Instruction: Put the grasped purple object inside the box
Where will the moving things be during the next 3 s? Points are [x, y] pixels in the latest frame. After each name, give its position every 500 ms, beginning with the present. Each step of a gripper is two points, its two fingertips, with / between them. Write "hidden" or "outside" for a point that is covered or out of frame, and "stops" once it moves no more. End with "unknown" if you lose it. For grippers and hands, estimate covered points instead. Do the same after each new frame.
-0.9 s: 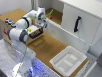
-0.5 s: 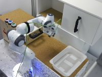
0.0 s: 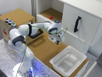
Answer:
gripper: [59, 41]/[57, 40] [66, 47]/[64, 46] [71, 51]/[69, 50] [74, 56]/[71, 55] [73, 57]/[71, 56] [75, 58]/[69, 55] [74, 53]/[68, 50]

